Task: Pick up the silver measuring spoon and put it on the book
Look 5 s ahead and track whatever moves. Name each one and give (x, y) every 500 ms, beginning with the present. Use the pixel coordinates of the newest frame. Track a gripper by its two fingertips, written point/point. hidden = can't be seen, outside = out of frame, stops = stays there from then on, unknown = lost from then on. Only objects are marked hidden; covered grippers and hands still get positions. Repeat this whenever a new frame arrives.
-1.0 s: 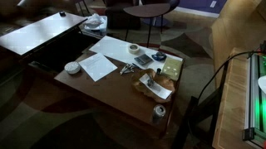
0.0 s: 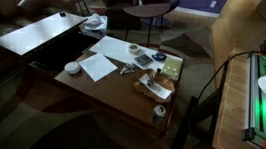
silver measuring spoon: (150, 82) (150, 82) (150, 82) (150, 82) (150, 82) (150, 82) (150, 82) (150, 82) (150, 82) (149, 82) (139, 73)
gripper: outside (180, 29)/(166, 35) (181, 36)/(168, 42) (166, 52)/(151, 53) (163, 66)/(149, 66) (154, 68)/(140, 65) (156, 79)/(144, 76) (152, 82)/(142, 80) (149, 83)/(143, 81) (146, 83)/(146, 83) (138, 75)/(138, 75)

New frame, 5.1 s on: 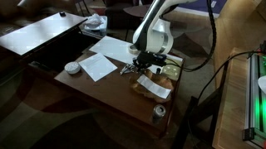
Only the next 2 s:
silver measuring spoon: (137, 71) (148, 65) (159, 58) (168, 53) (173, 57)
gripper: (138, 72)/(138, 72) (153, 57)/(152, 57) (158, 56)/(157, 56) (168, 53)/(167, 53) (170, 58)/(170, 58)

